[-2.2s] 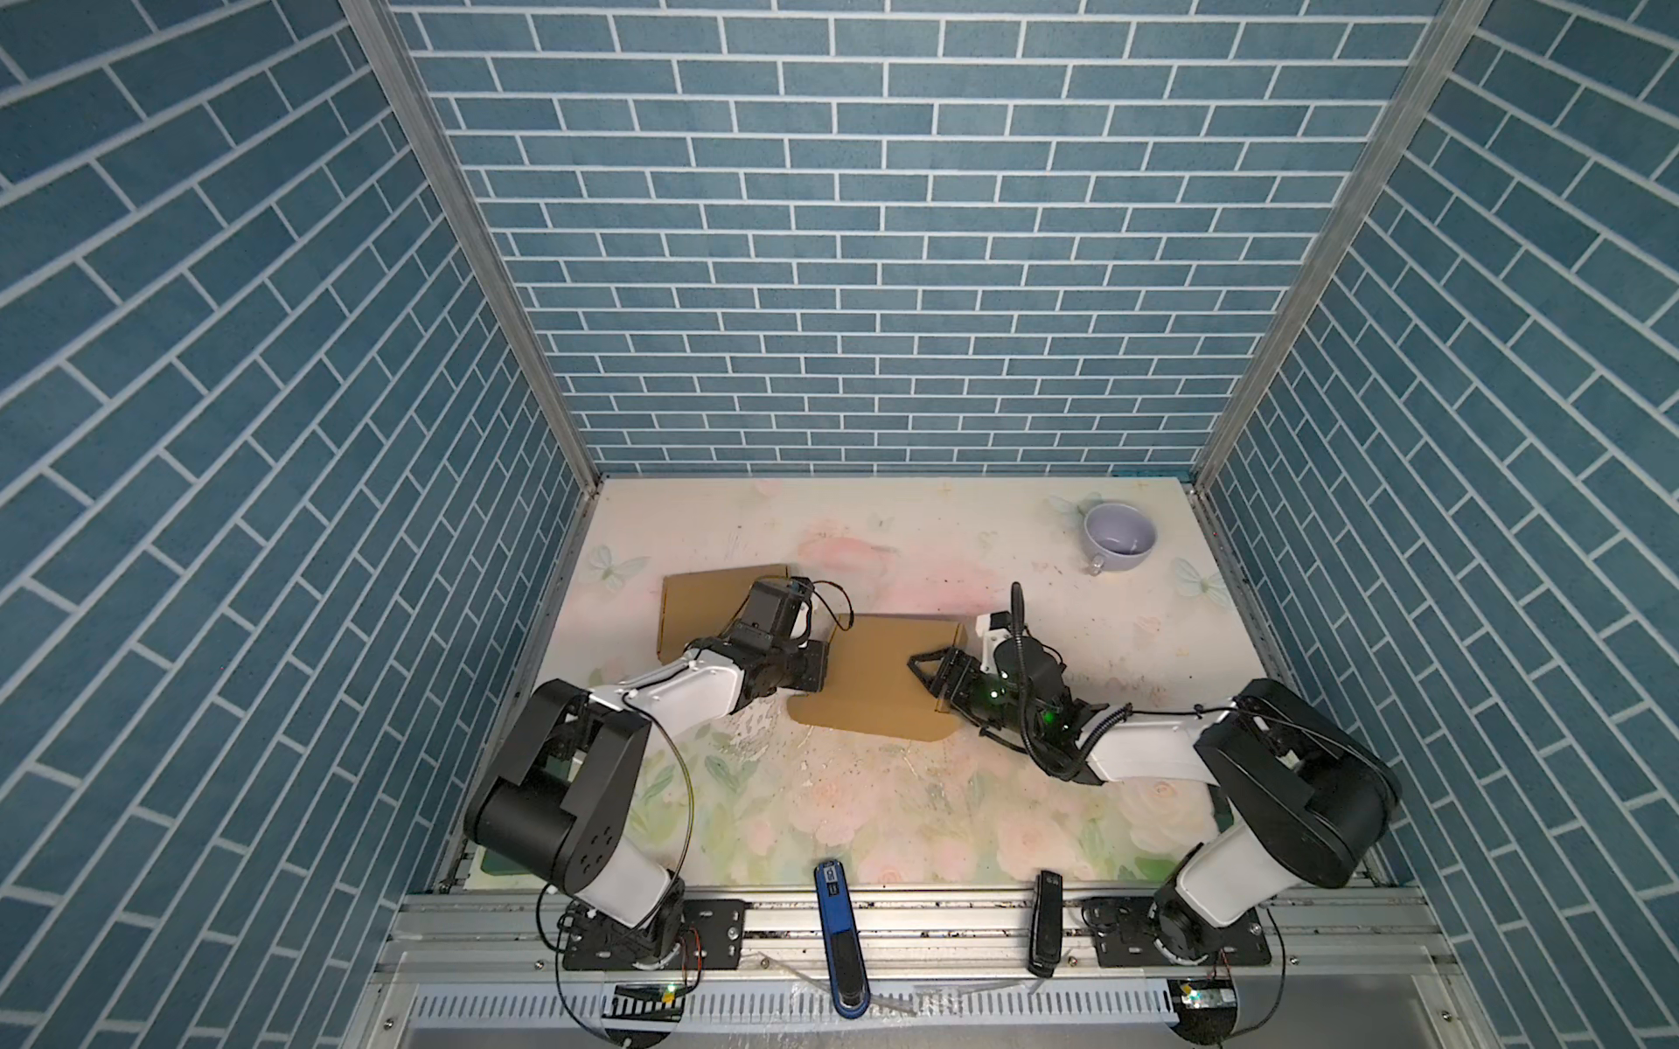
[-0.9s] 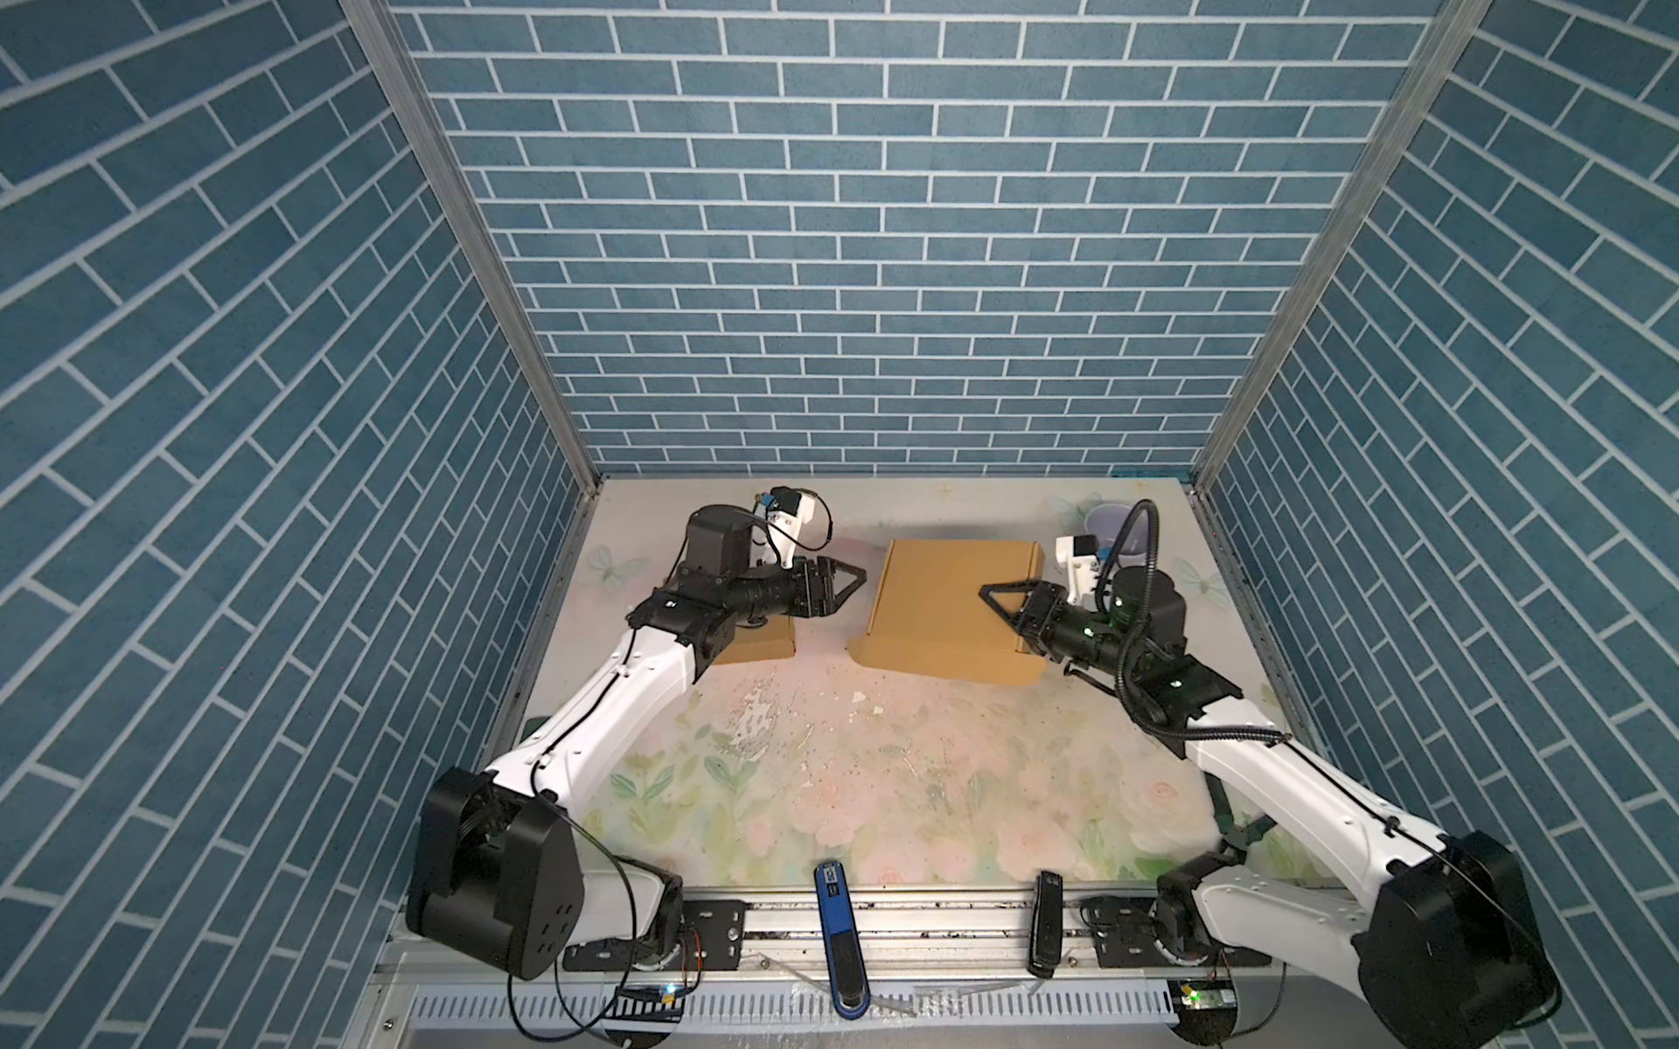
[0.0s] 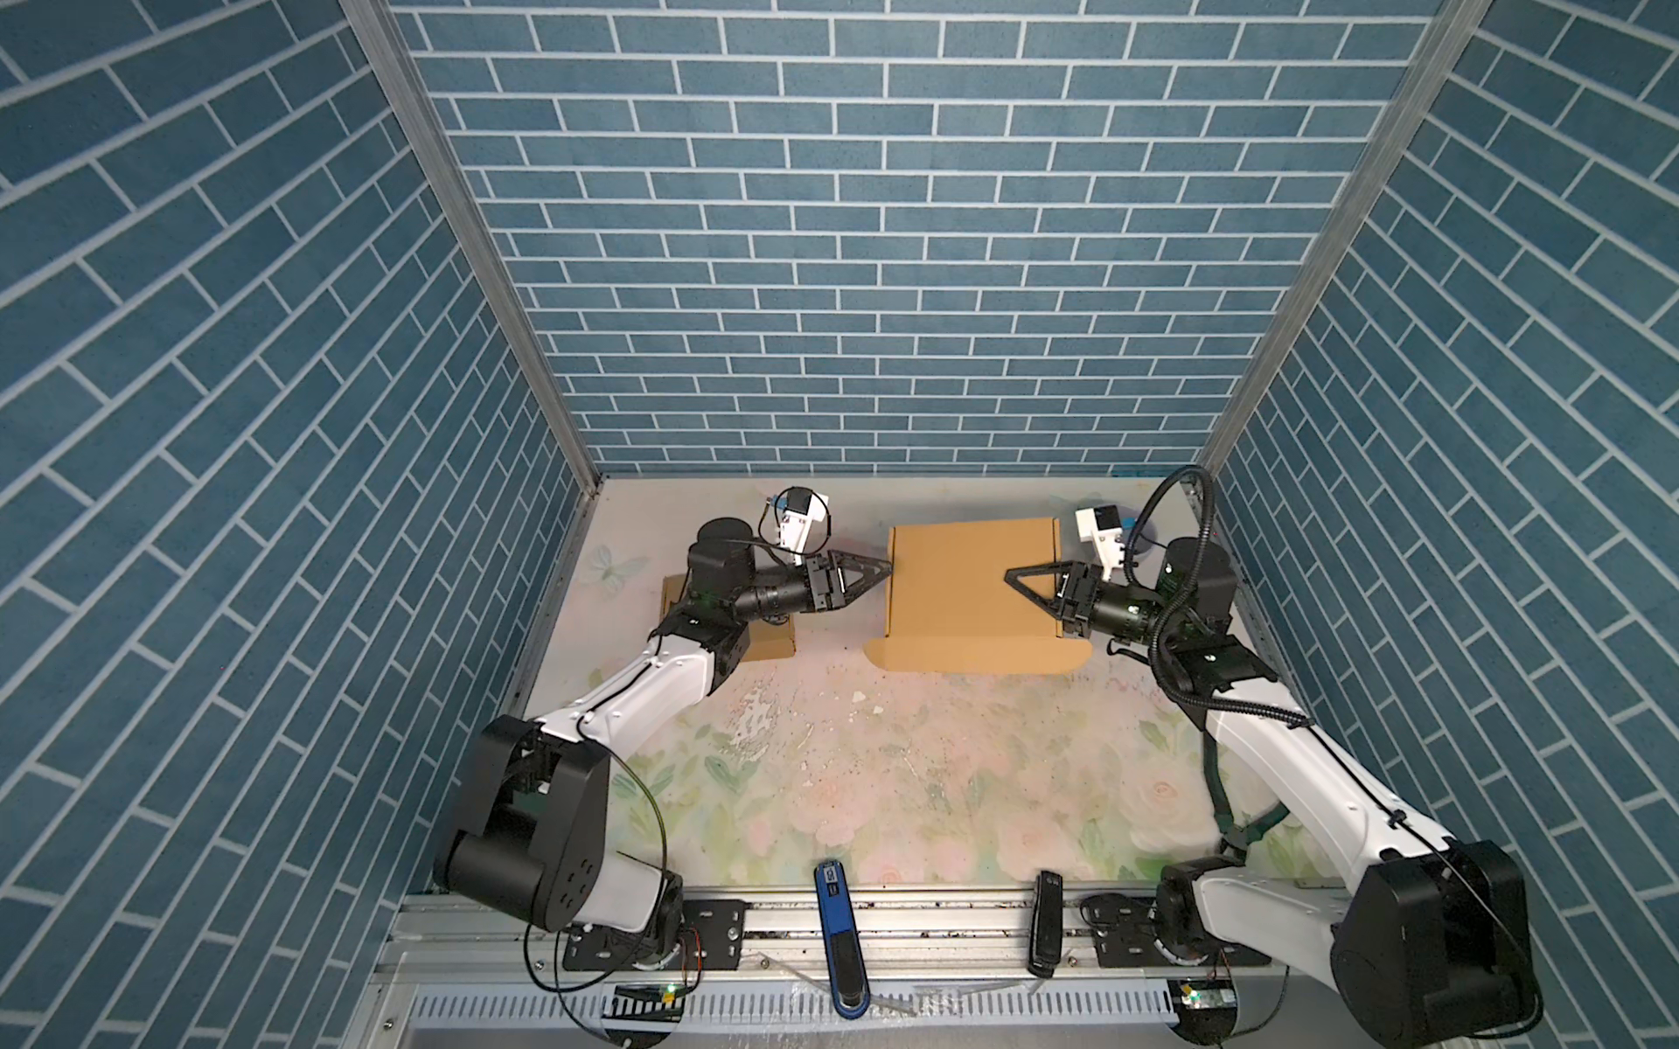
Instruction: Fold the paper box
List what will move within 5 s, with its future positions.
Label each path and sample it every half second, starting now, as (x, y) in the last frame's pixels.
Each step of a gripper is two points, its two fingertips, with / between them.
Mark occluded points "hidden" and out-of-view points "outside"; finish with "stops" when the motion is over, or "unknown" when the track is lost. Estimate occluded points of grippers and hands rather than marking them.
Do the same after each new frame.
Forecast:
brown paper box: (976, 598) (971, 577) (968, 572) (966, 567) (926, 548) (905, 582) (903, 622) (889, 644) (876, 657) stops
robot's left gripper: (873, 570)/(889, 567) (891, 565)/(901, 560) (918, 561)/(922, 556) (919, 556)/(921, 552) (871, 540)/(872, 528) (855, 596)/(859, 573) (849, 636)/(853, 609) (828, 665)/(838, 639) (821, 655)/(835, 629) stops
robot's right gripper: (1009, 574)/(1013, 582) (1005, 555)/(1006, 563) (1003, 550)/(1002, 557) (1003, 547)/(1003, 559) (1041, 538)/(1062, 538) (1041, 561)/(1073, 548) (1035, 601)/(1065, 581) (1026, 618)/(1051, 596) (987, 657)/(1005, 629) (976, 685)/(990, 656) (963, 700)/(976, 671)

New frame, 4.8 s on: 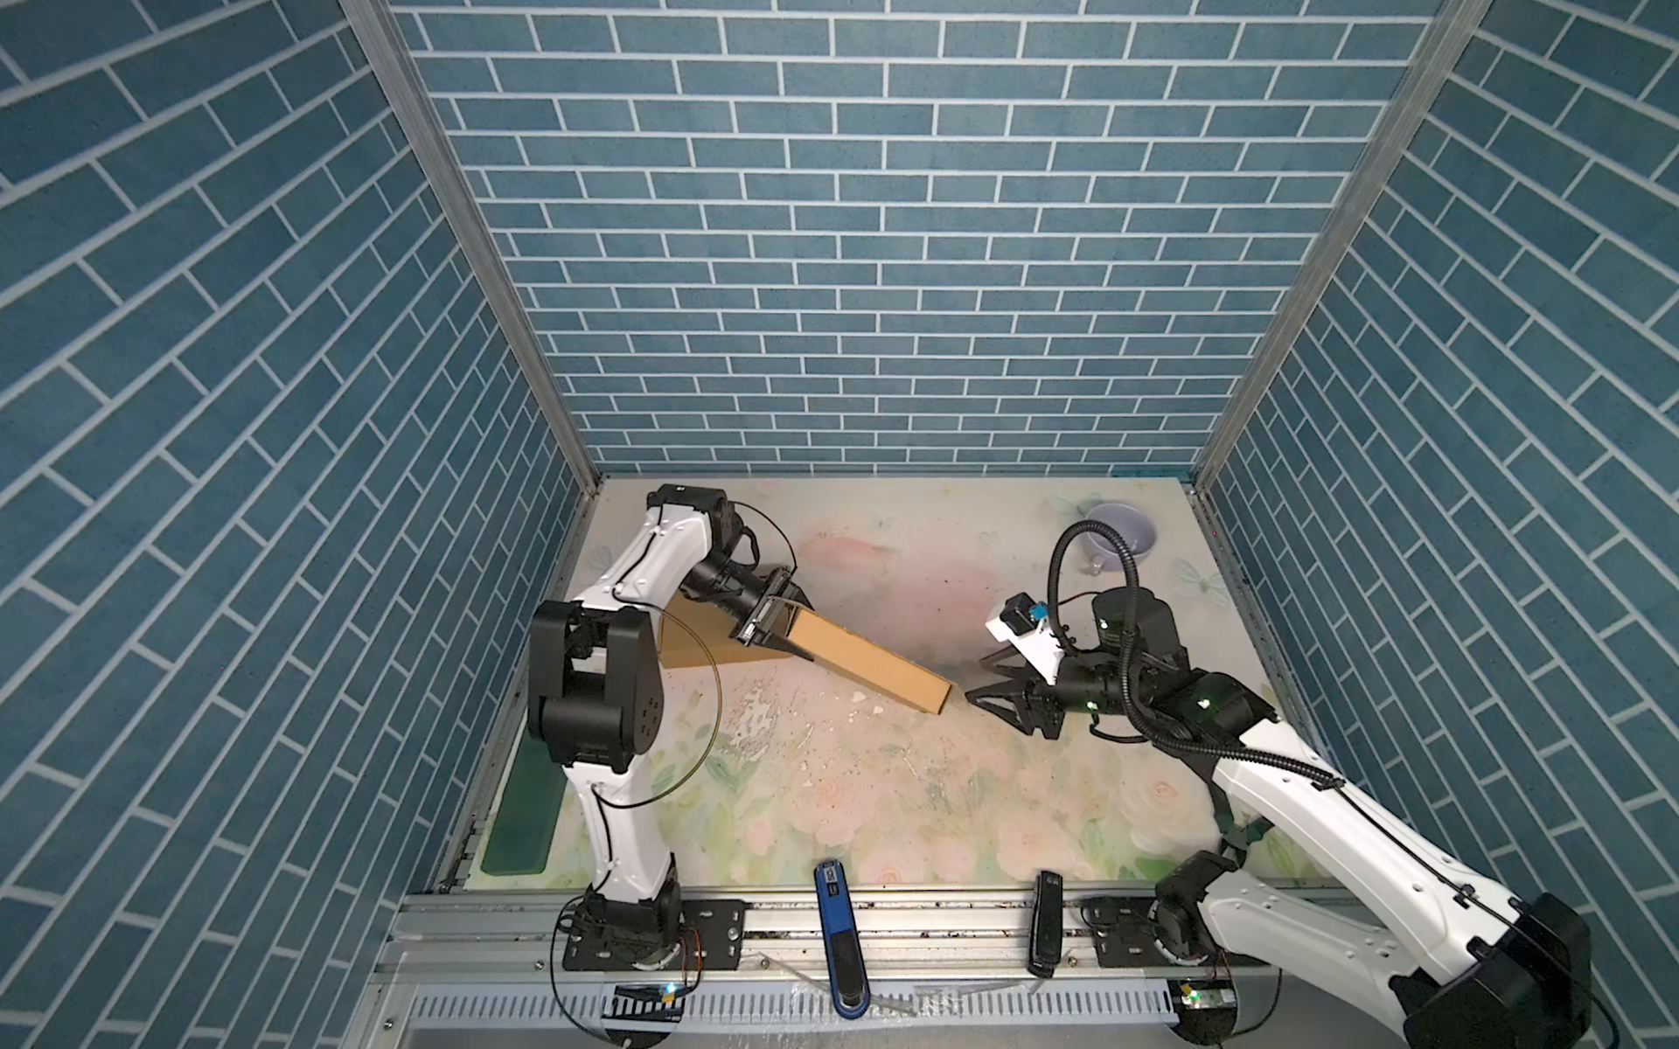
brown paper box: (868, 661) (869, 660) (870, 656) (872, 645) (876, 629) (879, 629) (890, 627) stops
robot's left gripper: (813, 656)/(828, 631) (813, 655)/(827, 630) (813, 656)/(827, 632) (819, 636)/(829, 611) (825, 633)/(834, 607) (828, 639)/(835, 613) (838, 637)/(842, 611) stops
robot's right gripper: (968, 696)/(981, 666) (953, 704)/(964, 675) (946, 690)/(955, 668) (956, 672)/(964, 665) (961, 658)/(967, 655) (963, 648)/(964, 648) (966, 635)/(967, 635) (970, 642)/(971, 641) stops

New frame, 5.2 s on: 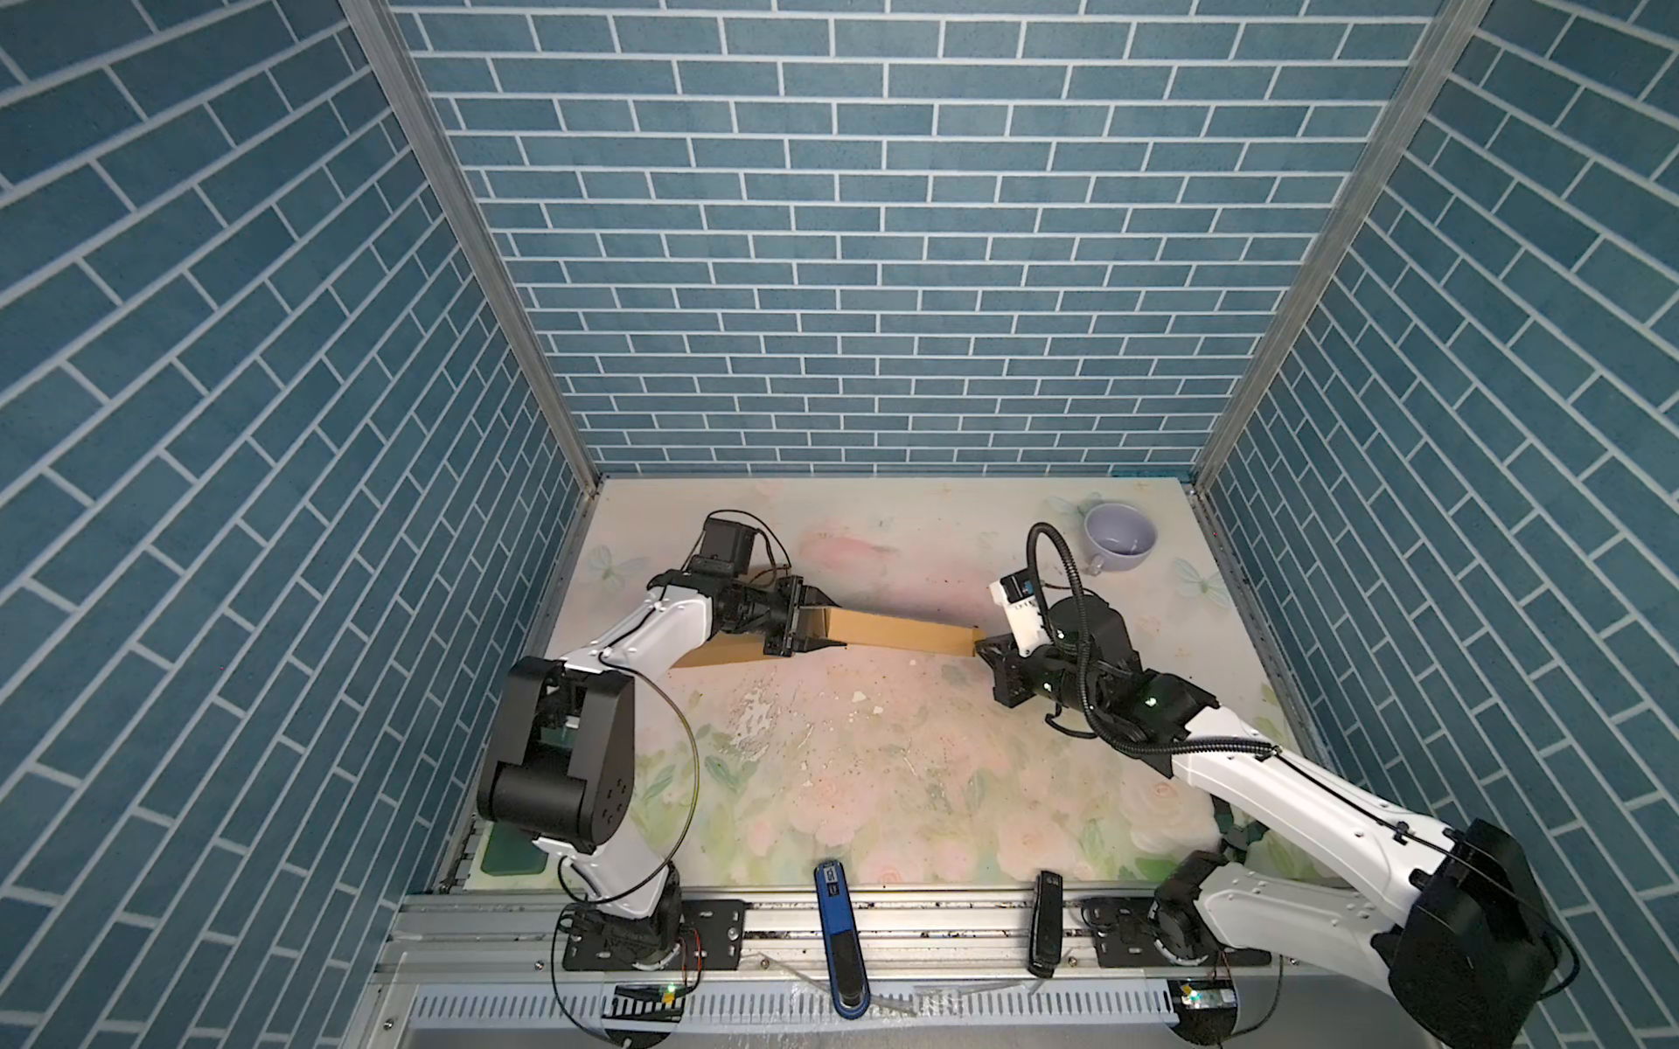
brown paper box: (900, 629) (902, 629) (907, 629) (878, 648) (861, 658) (863, 651) (866, 650) (868, 648) (868, 647) (865, 643) (847, 634)
robot's left gripper: (846, 640)/(850, 614) (847, 638)/(850, 612) (852, 642)/(855, 615) (826, 650)/(836, 625) (810, 646)/(826, 624) (814, 636)/(830, 614) (821, 639)/(837, 617) (821, 641)/(837, 618) (824, 641)/(839, 619) (816, 632)/(830, 607) (809, 636)/(824, 612)
robot's right gripper: (977, 647)/(977, 646) (977, 646)/(978, 645) (972, 655)/(979, 652) (992, 691)/(1024, 659) (968, 734)/(986, 693) (937, 729)/(948, 681) (896, 710)/(911, 663) (889, 685)/(904, 652) (895, 678)/(904, 658) (903, 670)/(911, 648) (913, 682)/(920, 660)

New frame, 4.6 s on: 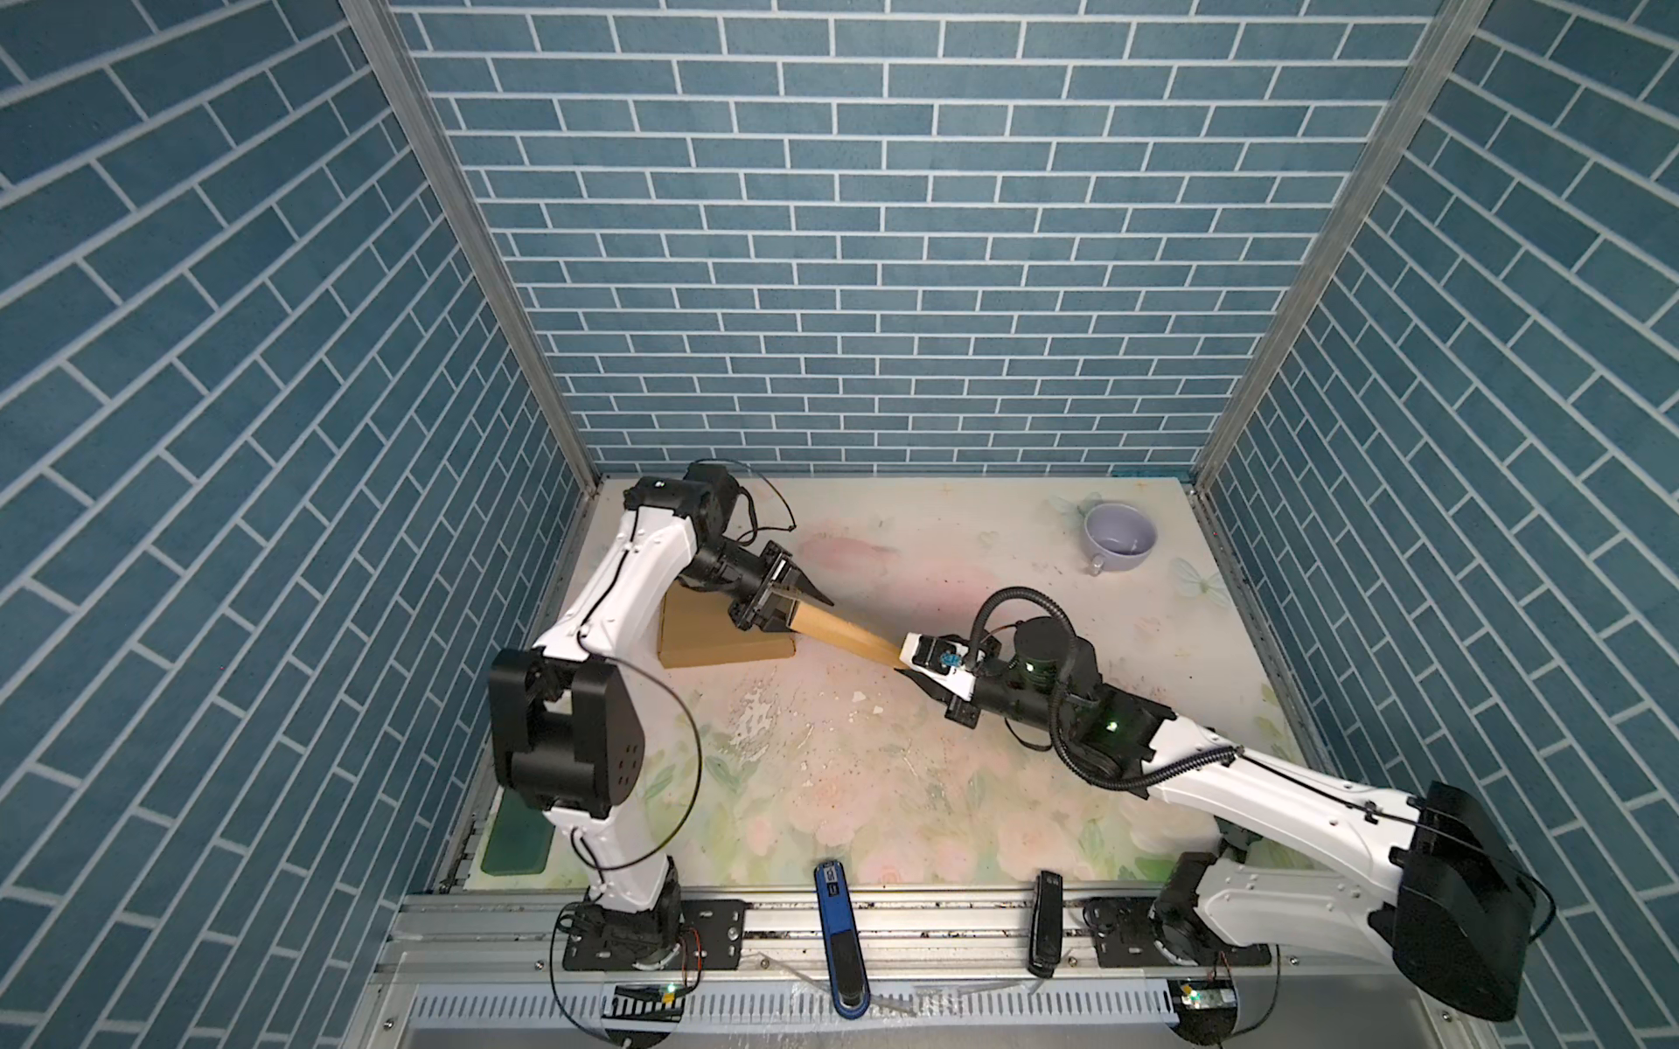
brown paper box: (860, 640) (843, 633) (834, 629) (854, 638) (857, 642) (853, 652) (855, 658) (858, 653) (855, 648) (879, 669) (890, 704)
robot's left gripper: (810, 626)/(825, 601) (813, 640)/(827, 617) (785, 622)/(796, 600) (806, 640)/(815, 615) (806, 647)/(815, 620) (804, 655)/(814, 627) (809, 660)/(820, 632) (813, 655)/(823, 624) (807, 656)/(822, 594) (726, 543)/(739, 505) (740, 598)/(769, 584)
robot's right gripper: (902, 667)/(910, 645) (918, 687)/(924, 666) (937, 717)/(950, 674) (932, 718)/(955, 653) (927, 708)/(950, 647) (913, 704)/(932, 650) (912, 690)/(924, 656) (914, 683)/(924, 655) (916, 683)/(926, 655) (937, 707)/(946, 679) (946, 742)/(954, 715)

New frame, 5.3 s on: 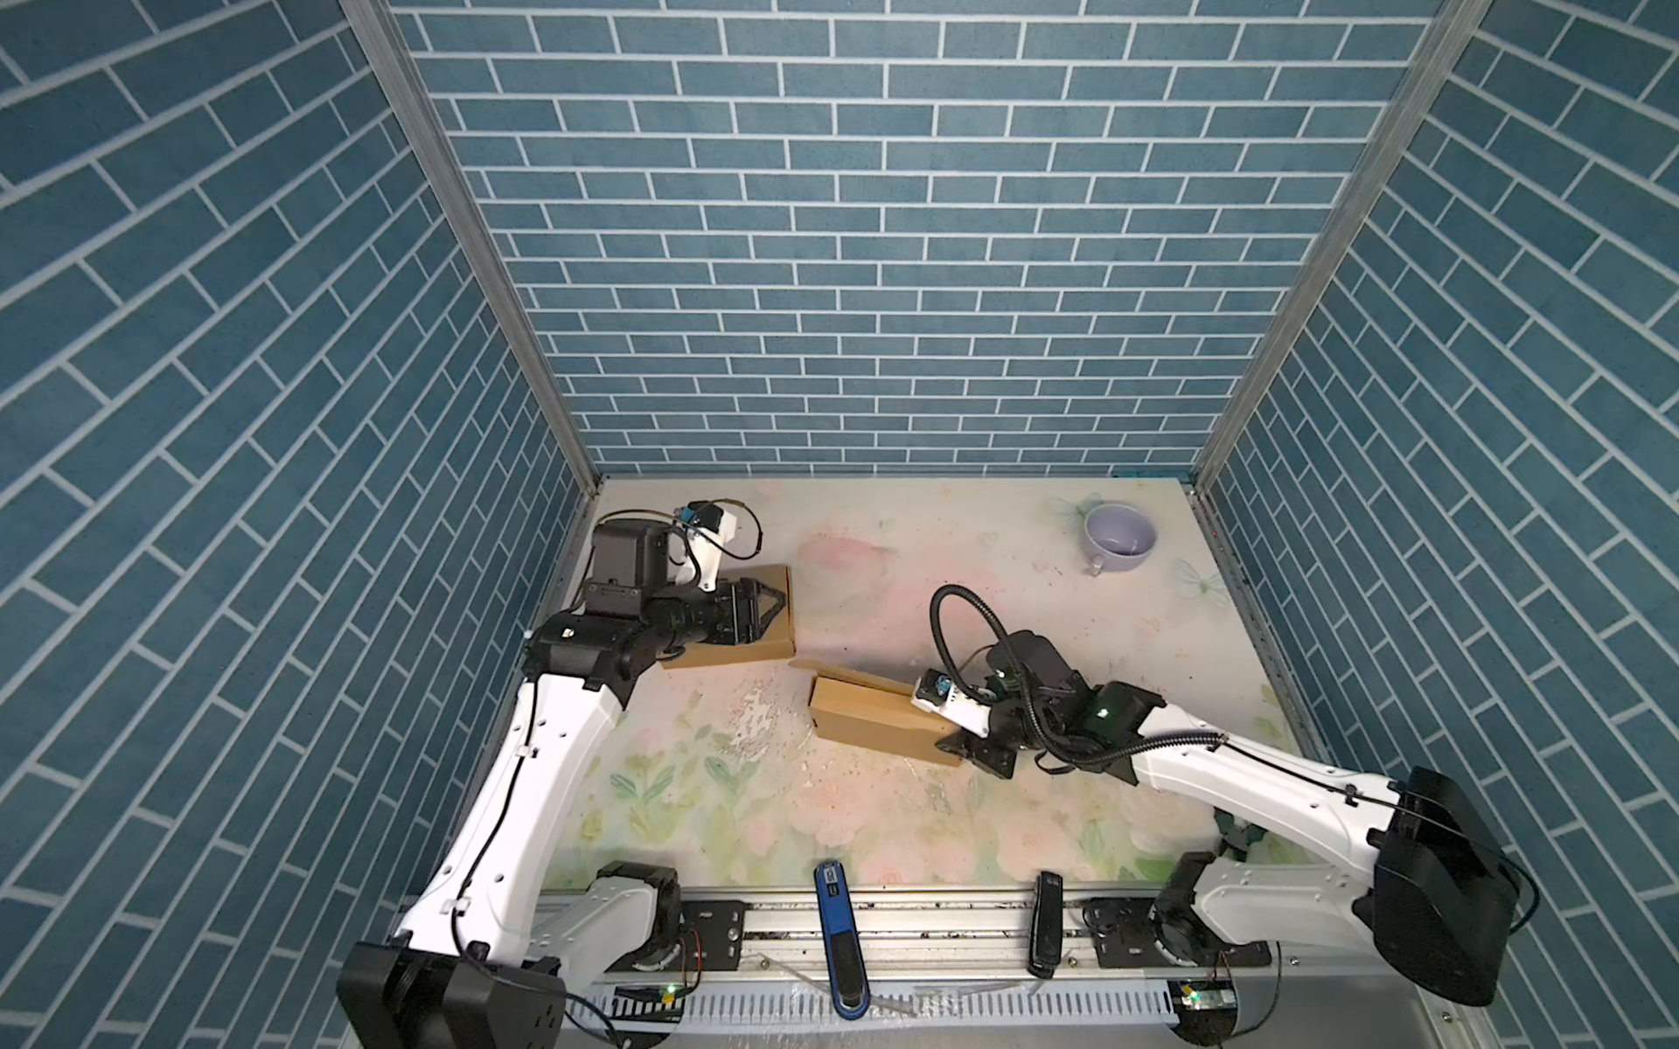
robot's left gripper: (748, 598)/(784, 599) (774, 640)/(803, 654) (792, 652)/(814, 667) (803, 651)/(817, 661) (819, 654)/(824, 656) stops
robot's right gripper: (940, 744)/(947, 717) (941, 741)/(948, 715) (941, 739)/(949, 714) (941, 739)/(949, 713) (943, 737)/(950, 712) (944, 737)/(951, 712) (943, 736)/(951, 711) (942, 735)/(951, 710) (942, 734)/(951, 710) (938, 729)/(947, 706) (937, 713)/(956, 676)

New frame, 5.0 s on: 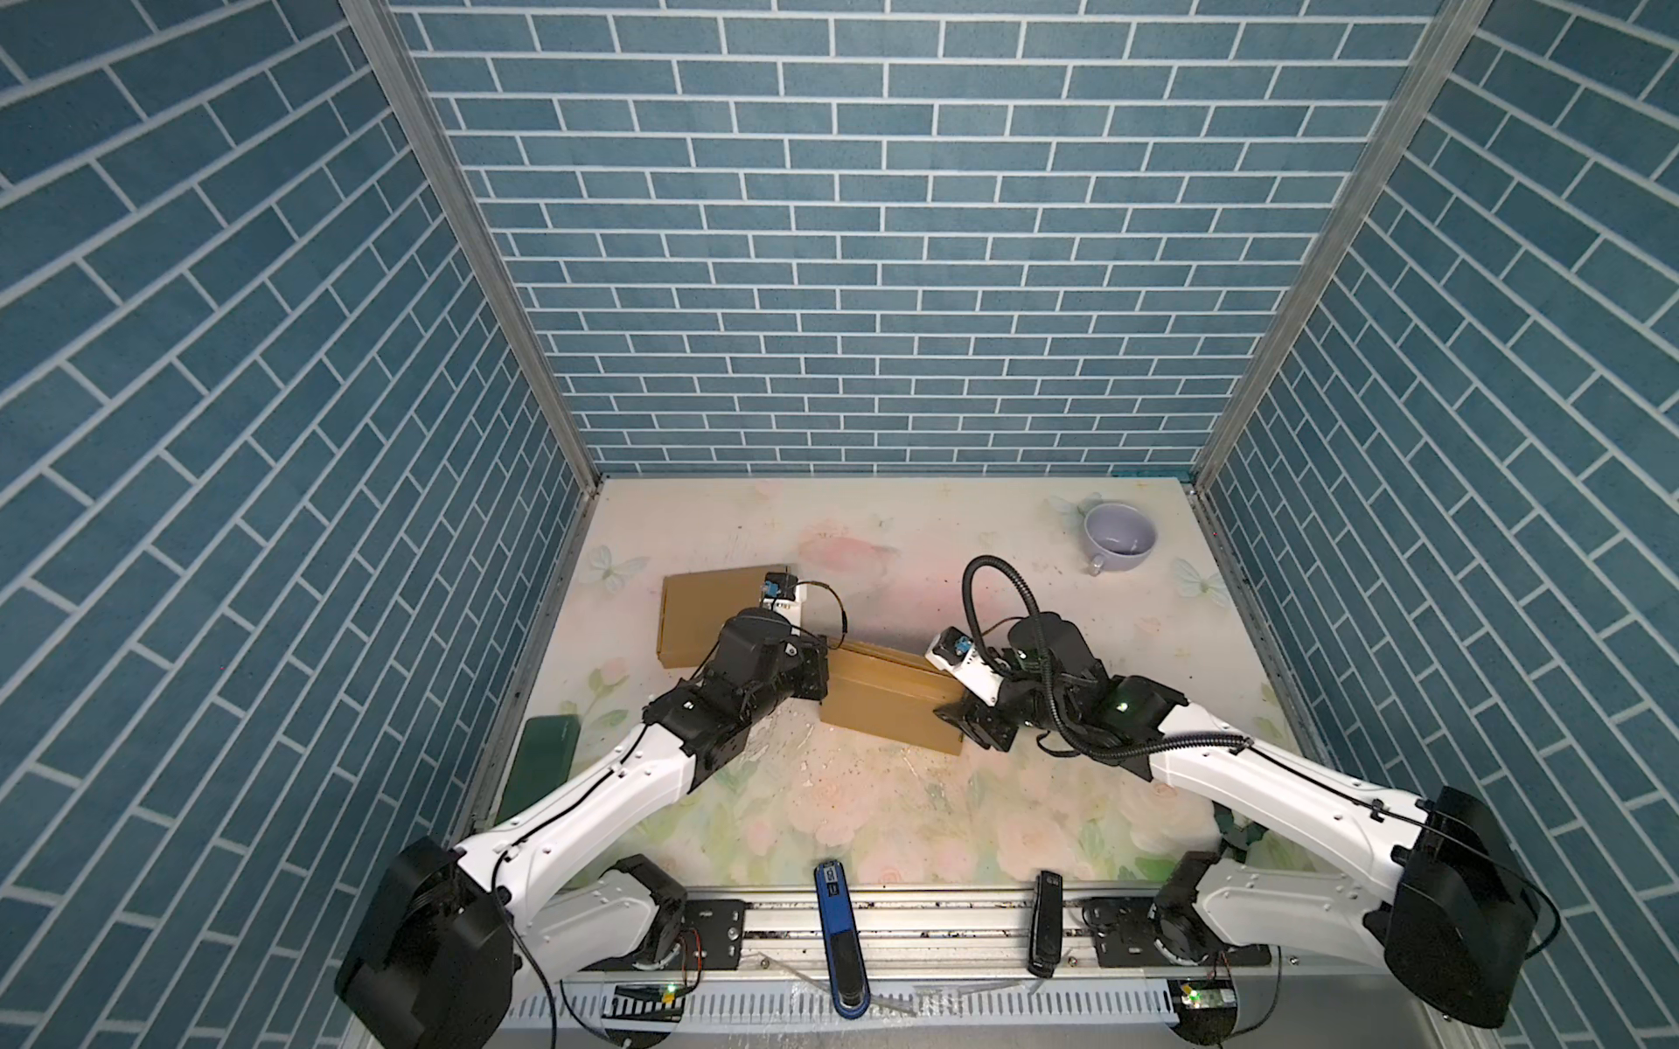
robot's right gripper: (937, 713)/(956, 676) (961, 702)/(985, 661) (978, 646)/(1001, 628) (972, 640)/(992, 636) (959, 668)/(979, 665) (957, 672)/(972, 670) (970, 674)/(974, 673) (977, 675)/(978, 675) (973, 682)/(984, 681) (979, 685)/(1016, 664) (956, 694)/(974, 644)

